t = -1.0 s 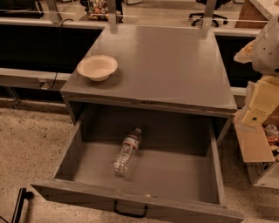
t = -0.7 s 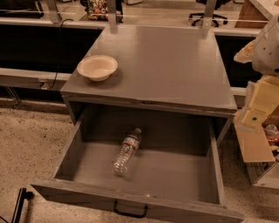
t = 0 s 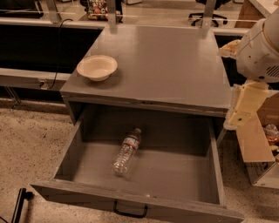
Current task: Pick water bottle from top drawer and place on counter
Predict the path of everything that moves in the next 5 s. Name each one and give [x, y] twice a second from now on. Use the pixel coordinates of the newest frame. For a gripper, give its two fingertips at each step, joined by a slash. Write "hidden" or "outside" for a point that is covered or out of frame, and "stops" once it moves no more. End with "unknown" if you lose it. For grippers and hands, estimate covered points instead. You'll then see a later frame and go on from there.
clear plastic water bottle: [128, 152] [128, 152] [128, 152] [128, 152] [128, 152] [128, 152] [128, 152] [128, 152] [128, 153] [131, 141] [140, 118]
robot gripper with yellow fingers: [218, 52]/[228, 128] [200, 66]/[219, 135] [168, 94]/[201, 150] [167, 94]/[203, 149] [147, 104]/[191, 152] [114, 133]/[164, 162] [104, 145]/[150, 162] [108, 148]/[142, 160] [116, 153]/[135, 161] [119, 143]/[138, 152] [126, 120]/[146, 132]

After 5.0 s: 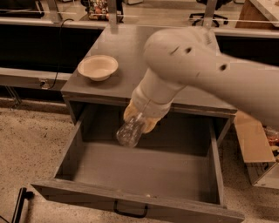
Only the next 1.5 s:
clear plastic water bottle: [140, 118] [146, 86] [141, 71] [136, 65]
robot gripper with yellow fingers: [126, 120]/[146, 132] [133, 87]/[152, 101] [129, 70]/[146, 82] [126, 62]/[141, 73]

